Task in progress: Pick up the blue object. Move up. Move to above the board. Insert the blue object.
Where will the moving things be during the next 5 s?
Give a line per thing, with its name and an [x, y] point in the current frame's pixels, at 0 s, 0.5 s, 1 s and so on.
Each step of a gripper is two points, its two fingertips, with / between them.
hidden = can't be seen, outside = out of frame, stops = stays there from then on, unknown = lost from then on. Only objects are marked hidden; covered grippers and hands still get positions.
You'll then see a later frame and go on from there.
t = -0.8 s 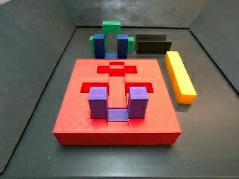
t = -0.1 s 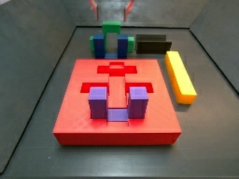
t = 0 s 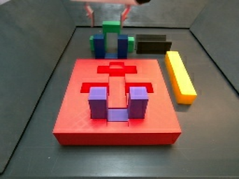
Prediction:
blue U-shaped block: [111, 49] [111, 49] [110, 49] [107, 49] [107, 49] [106, 48] [107, 47] [107, 29] [103, 2] [121, 1] [132, 1]
gripper: [121, 26]/[94, 24] [110, 29]/[83, 28] [108, 39]/[80, 37] [101, 44]/[89, 43] [101, 44]/[89, 43] [100, 42]/[88, 42] [100, 42]/[87, 41] [99, 25]/[86, 25] outside outside outside

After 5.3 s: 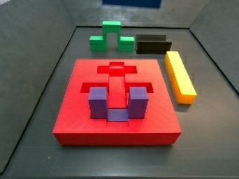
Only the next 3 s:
blue U-shaped block: [132, 2] [120, 9] [111, 24] [118, 45] [118, 50] [118, 55] [119, 60]
gripper: outside outside [101, 10]/[82, 9] [110, 33]/[93, 33] [111, 40]/[94, 40] [108, 44]/[91, 43] [112, 50]/[96, 50]

